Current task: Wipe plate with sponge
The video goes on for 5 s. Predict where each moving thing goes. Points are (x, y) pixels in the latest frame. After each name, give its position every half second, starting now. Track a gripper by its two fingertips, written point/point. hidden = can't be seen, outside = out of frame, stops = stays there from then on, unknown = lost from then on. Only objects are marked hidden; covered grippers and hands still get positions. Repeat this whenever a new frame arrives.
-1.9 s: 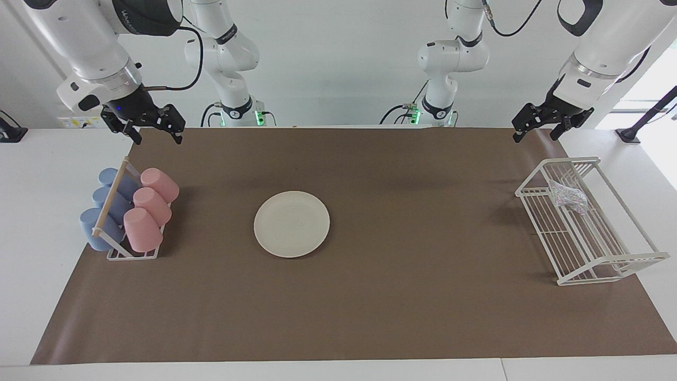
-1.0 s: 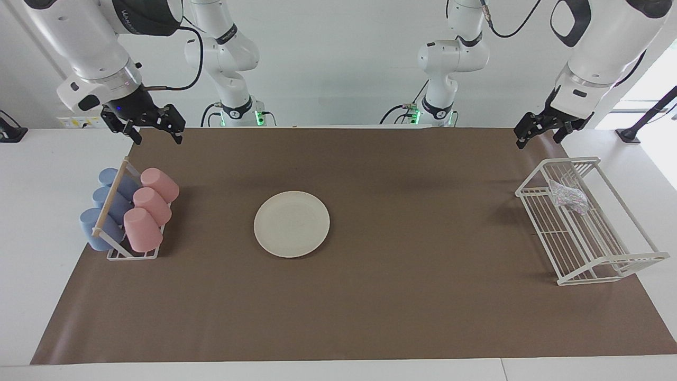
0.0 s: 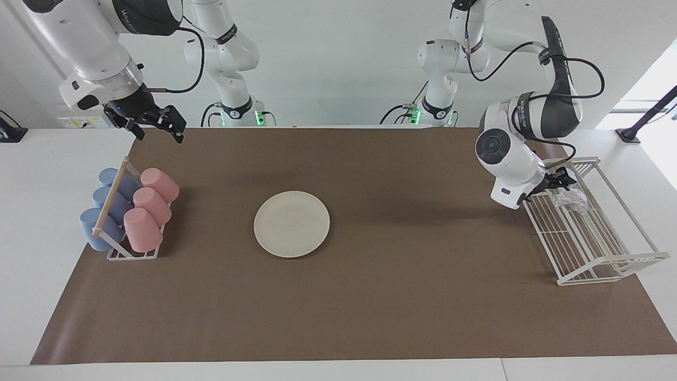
silvery mesh sponge: (568, 197) (569, 197) (570, 198) (574, 198) (539, 185) (493, 174) (444, 157) (404, 133) (363, 113) (349, 102) (349, 98)
robot's left gripper: (532, 199)/(568, 187) (539, 204)/(574, 193) (552, 200)/(568, 195) (565, 197)/(567, 196) (545, 182)/(547, 181) (496, 173)/(497, 172) (453, 157)/(454, 157) (420, 130)/(420, 131) (378, 112)/(378, 113) (359, 101)/(359, 102) (362, 98)/(361, 99)
robot's right gripper: (143, 137)/(179, 140) (157, 128)/(186, 141) (180, 123)/(197, 143) (197, 118)/(204, 145) (198, 122)/(201, 149) (244, 114)/(245, 141) (260, 106)/(262, 133) (284, 97)/(287, 123) (305, 93)/(307, 118) (332, 92)/(338, 113) (344, 94)/(351, 113)

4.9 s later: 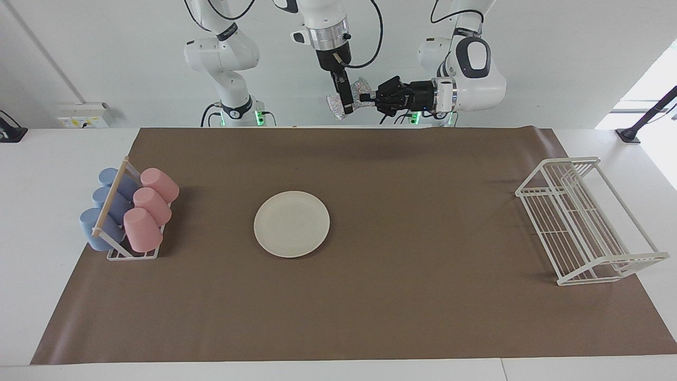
silvery mesh sponge: (349, 98) (350, 97) (350, 97) (334, 136) (315, 179) (309, 196) (295, 209) (285, 217) (292, 219) stops
robot's left gripper: (362, 98)/(361, 100) (362, 97)/(362, 98) (362, 97)/(362, 98) (365, 90)/(363, 106) (375, 97)/(376, 117) (389, 114)/(398, 130) (410, 129)/(426, 141) (432, 141)/(456, 149) (440, 144)/(466, 151) stops
robot's right gripper: (342, 93)/(349, 112) (347, 102)/(352, 113) (349, 107)/(350, 109) (339, 115)/(340, 117) (313, 188)/(314, 190) (310, 209)/(311, 211) (298, 216)/(300, 218) (276, 226)/(278, 228) (308, 221)/(310, 223) (292, 229)/(293, 231) (289, 230)/(290, 232)

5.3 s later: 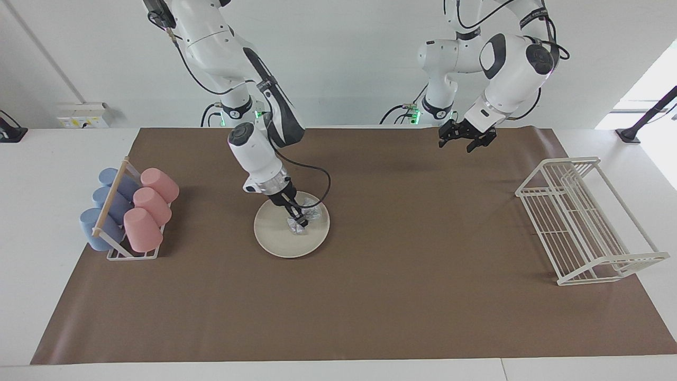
silvery mesh sponge: (304, 215) (314, 203) (318, 187) (318, 154) (332, 127) (356, 110) (355, 111) (355, 111) (354, 113) (366, 123) (382, 136)
robot's left gripper: (441, 146)/(467, 150) (442, 146)/(467, 150) (442, 147)/(468, 151) (425, 141)/(443, 148) (411, 124)/(418, 136) (379, 123)/(388, 132) (370, 113)/(380, 121) (369, 116)/(372, 118) (371, 116)/(372, 116) (377, 118)/(377, 119) (398, 136)/(399, 137)
robot's right gripper: (302, 225)/(304, 227) (316, 218)/(318, 220) (318, 207)/(319, 210) (315, 162)/(316, 164) (335, 133)/(336, 135) (353, 121)/(354, 123) (352, 121)/(353, 124) (352, 122)/(353, 124) (350, 120)/(353, 127) (311, 122)/(331, 139) (228, 146)/(260, 153)

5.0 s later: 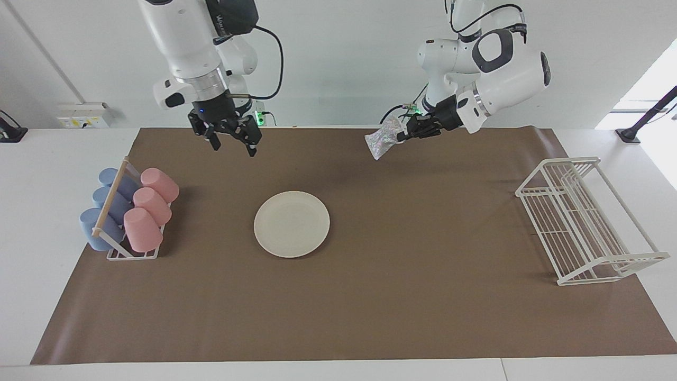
silvery mesh sponge: (384, 138) (405, 151) (434, 162) (476, 162) (523, 163) (547, 176) (566, 191) stops
robot's left gripper: (399, 138)/(400, 139) (414, 154)/(415, 154) (438, 162)/(440, 162) (472, 159)/(474, 158) (518, 157)/(519, 156) (554, 181)/(556, 180) (562, 196)/(564, 195) (558, 199)/(561, 197) (545, 206)/(572, 190) (537, 207)/(567, 190) (527, 185)/(560, 165)
robot's right gripper: (220, 148)/(253, 154) (181, 150)/(218, 148) (158, 142)/(198, 140) (144, 140)/(183, 139) stops

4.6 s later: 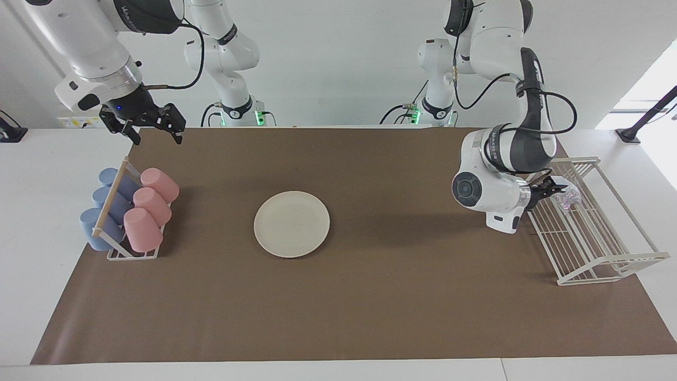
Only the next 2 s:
robot's left gripper: (532, 207)/(562, 189) (525, 179)/(557, 159) (516, 135)/(548, 127) (503, 132)/(535, 128) (508, 130)/(540, 125)

